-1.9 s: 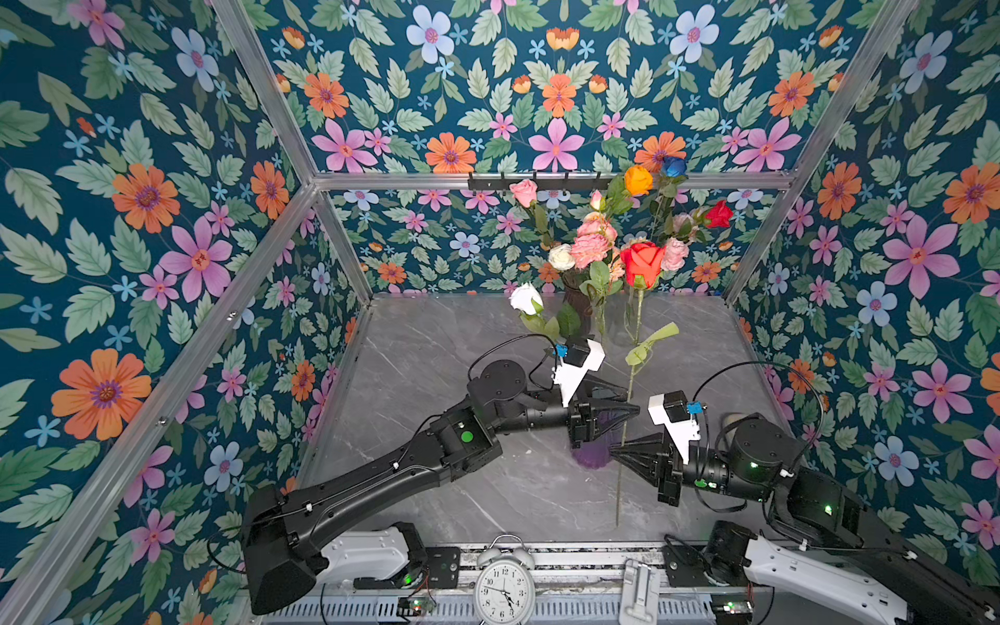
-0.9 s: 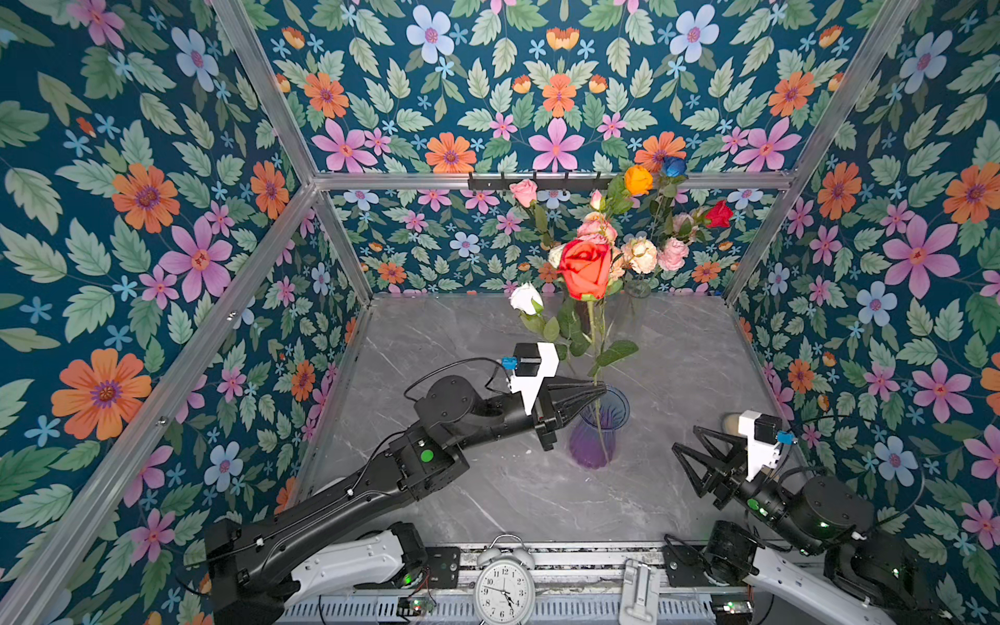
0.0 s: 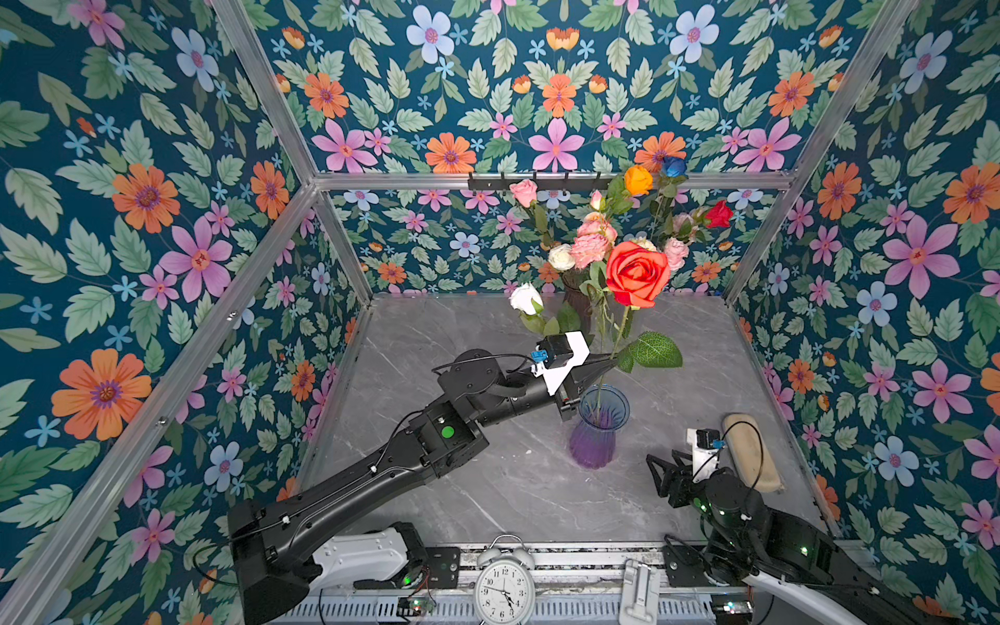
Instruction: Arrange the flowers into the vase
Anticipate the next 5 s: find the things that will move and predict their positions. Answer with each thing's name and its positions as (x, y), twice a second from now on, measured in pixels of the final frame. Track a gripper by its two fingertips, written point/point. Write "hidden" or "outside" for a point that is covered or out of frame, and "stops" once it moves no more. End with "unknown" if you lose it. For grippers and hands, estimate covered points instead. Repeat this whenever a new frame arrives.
red rose with long stem: (633, 319) (634, 314) (645, 312) (653, 319) (656, 337) (661, 345) (664, 346) (664, 345) (665, 345) (675, 339) (701, 320)
purple and blue glass vase: (597, 427) (597, 427) (597, 427) (597, 427) (597, 427) (597, 427) (597, 427) (597, 427) (598, 426) (606, 418) (629, 400)
white rose with leafy stem: (553, 334) (553, 334) (553, 334) (553, 334) (553, 334) (553, 334) (553, 334) (553, 334) (554, 334) (564, 328) (591, 314)
pink flower spray: (597, 281) (597, 281) (597, 281) (597, 281) (597, 281) (597, 281) (597, 281) (597, 281) (597, 281) (604, 277) (623, 266)
robot's left gripper: (618, 357)/(619, 359) (620, 356)/(621, 357) (628, 361)/(628, 362) (628, 367)/(629, 369) (609, 344)/(626, 362) (572, 361)/(586, 376) (546, 410)/(556, 422) (549, 443)/(564, 463) (566, 441)/(583, 464) (581, 425)/(598, 443) (605, 407)/(621, 423)
robot's right gripper: (648, 458)/(673, 454) (641, 462)/(667, 456) (641, 462)/(666, 456) (640, 463)/(665, 457) (638, 463)/(663, 456) (637, 457)/(662, 450) (601, 478)/(629, 456) (620, 463)/(648, 443) (626, 464)/(655, 445) (629, 466)/(657, 447) (638, 462)/(668, 445)

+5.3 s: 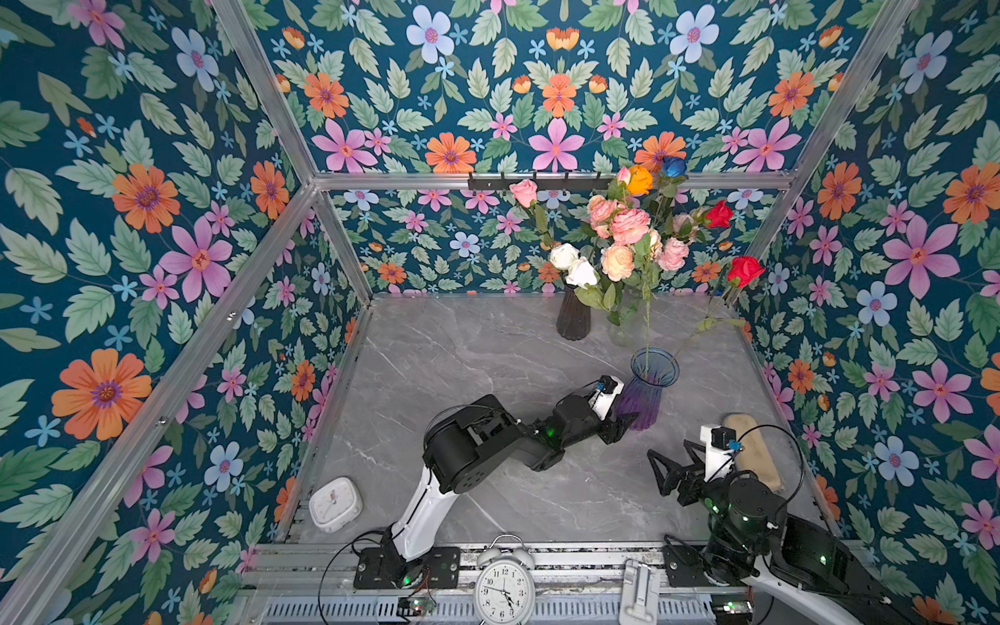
red rose with long stem: (716, 309) (744, 297) (752, 280) (752, 269) (752, 266) (752, 266) (752, 266) (752, 266) (752, 266) (753, 265) (761, 263)
purple and blue glass vase: (645, 389) (672, 378) (687, 362) (695, 353) (697, 350) stops
white rose with leafy stem: (608, 308) (639, 295) (655, 292) (660, 284) (661, 281) (661, 281) (661, 281) (661, 281) (661, 281) (662, 281) (671, 279)
pink flower spray: (634, 261) (655, 253) (661, 247) stops
robot's left gripper: (620, 398)/(637, 414) (643, 389)/(660, 405) (658, 374)/(677, 388) (667, 362)/(689, 374) (650, 364)/(674, 383) (597, 354)/(622, 383) (497, 360)/(530, 380) (451, 383)/(492, 391) (448, 392)/(488, 399) stops
robot's right gripper: (650, 453)/(685, 444) (666, 444)/(704, 445) (670, 444)/(708, 445) (675, 441)/(713, 442) (680, 439)/(719, 440) (646, 427)/(687, 423) (666, 409)/(705, 413) (688, 394)/(730, 406) (691, 368)/(729, 382) (688, 348)/(724, 359) (698, 338)/(733, 350)

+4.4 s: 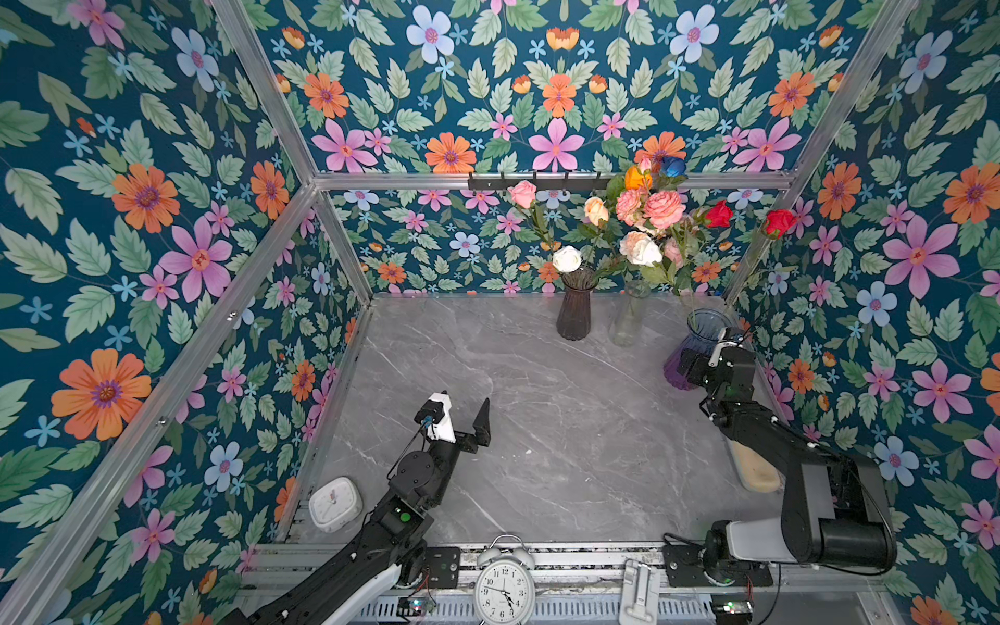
red rose with long stem: (752, 266) (760, 264) (769, 262) (781, 269) (797, 282) (803, 287) stops
white rose with leafy stem: (661, 281) (670, 279) (679, 277) stops
robot's left gripper: (448, 393)/(488, 400) (446, 394)/(486, 402) (445, 394)/(485, 402) (447, 395)/(488, 403) (444, 390)/(485, 397) (444, 389)/(486, 396) (439, 391)/(482, 396) (432, 393)/(475, 395) (409, 396)/(453, 392) (391, 395)/(433, 388) (379, 378)/(418, 368)
robot's right gripper: (688, 350)/(724, 362) (696, 340)/(731, 351) (697, 332)/(730, 343) (703, 343)/(742, 356) (704, 339)/(742, 353) (663, 380)/(701, 384) (655, 394)/(693, 392) (668, 378)/(706, 382) stops

